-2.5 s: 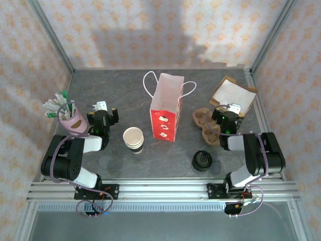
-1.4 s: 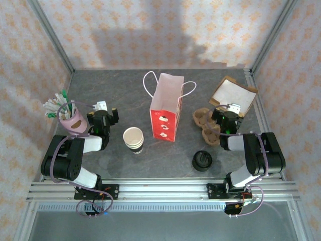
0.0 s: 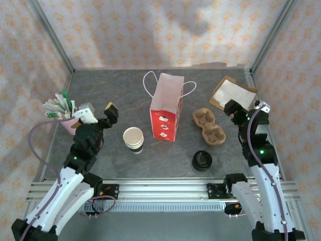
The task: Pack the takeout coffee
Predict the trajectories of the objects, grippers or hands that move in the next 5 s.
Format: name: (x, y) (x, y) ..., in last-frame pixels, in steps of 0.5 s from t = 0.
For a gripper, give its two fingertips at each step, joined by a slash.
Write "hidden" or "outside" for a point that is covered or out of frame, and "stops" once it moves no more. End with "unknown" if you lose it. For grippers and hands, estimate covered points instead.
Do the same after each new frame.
red paper bag: (167, 107) (167, 107) (167, 107) (167, 107) (165, 107) (162, 106) (159, 104) stops
robot's left gripper: (92, 108)/(111, 103) (97, 116)/(115, 113) (94, 123)/(111, 117) (98, 124)/(115, 118) (98, 123)/(115, 117) (99, 123)/(116, 117) (100, 123)/(117, 118) (102, 123)/(119, 118) (96, 121)/(112, 114) (98, 124)/(114, 116) (102, 126)/(111, 117)
robot's right gripper: (232, 102)/(247, 114) (208, 104)/(219, 115) (192, 107)/(196, 111) (186, 115)/(186, 115) (182, 120)/(182, 120) (179, 117)/(179, 117) (177, 111)/(177, 111) (172, 104)/(173, 104) (181, 101)/(193, 106) (183, 116)/(200, 120) (161, 132)/(177, 127)

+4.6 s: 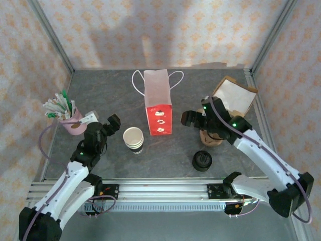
green paper cup: (133, 138) (133, 138) (133, 138) (133, 138) (133, 137) (133, 136) (133, 133) (134, 129) hidden (174, 147) (177, 148)
robot's left gripper: (98, 124)/(114, 116) (104, 126)/(112, 118) (107, 126)/(113, 119) (106, 125)/(112, 118) (105, 125)/(112, 118) (105, 125)/(111, 118) (105, 124)/(111, 117) (102, 121)/(109, 114) (108, 122)/(118, 115) (110, 122)/(123, 115) (111, 121)/(124, 115)
robot's right gripper: (184, 118)/(202, 122) (153, 134)/(167, 129) (131, 140)/(136, 136) (125, 144)/(128, 141) (127, 143)/(128, 143) (126, 137)/(126, 137) (126, 132)/(126, 132) (136, 128)/(136, 128) (161, 143)/(161, 143) (169, 148)/(169, 148) (166, 150)/(174, 146)

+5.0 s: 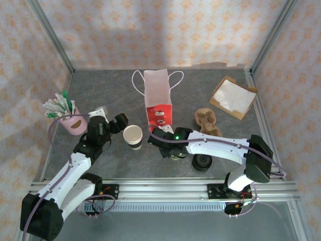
robot's left gripper: (111, 121)/(124, 115) (110, 117)/(124, 114) (126, 118)/(142, 121) (135, 118)/(151, 125) stops
robot's right gripper: (166, 150)/(174, 146) (171, 141)/(191, 138) (190, 142)/(210, 143) (202, 151)/(220, 156) (196, 155)/(214, 160) (198, 157)/(213, 162) (197, 158)/(213, 162) (195, 155)/(212, 159) stops

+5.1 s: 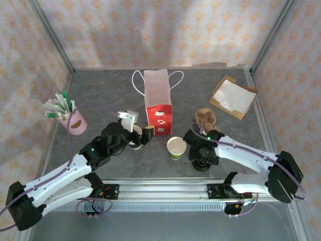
black cup lid: (203, 159) (203, 159) (203, 157) (203, 155) (205, 153) (200, 149) (195, 146) (187, 144) (180, 144) (177, 144) (175, 144)
robot's left gripper: (136, 119)/(153, 126) (136, 119)/(153, 126) (136, 119)/(153, 126) (136, 119)/(153, 126) (136, 119)/(153, 126) (136, 119)/(153, 126) (134, 118)/(151, 125) (130, 117)/(146, 119) stops
robot's right gripper: (195, 157)/(211, 160) (196, 158)/(210, 160) (197, 156)/(210, 158) (201, 152)/(214, 155) (201, 153)/(213, 157) (202, 151)/(214, 155) (196, 143)/(208, 146) (182, 143)/(195, 143) (176, 144)/(188, 142) (173, 144)/(186, 142) (172, 144)/(184, 142)

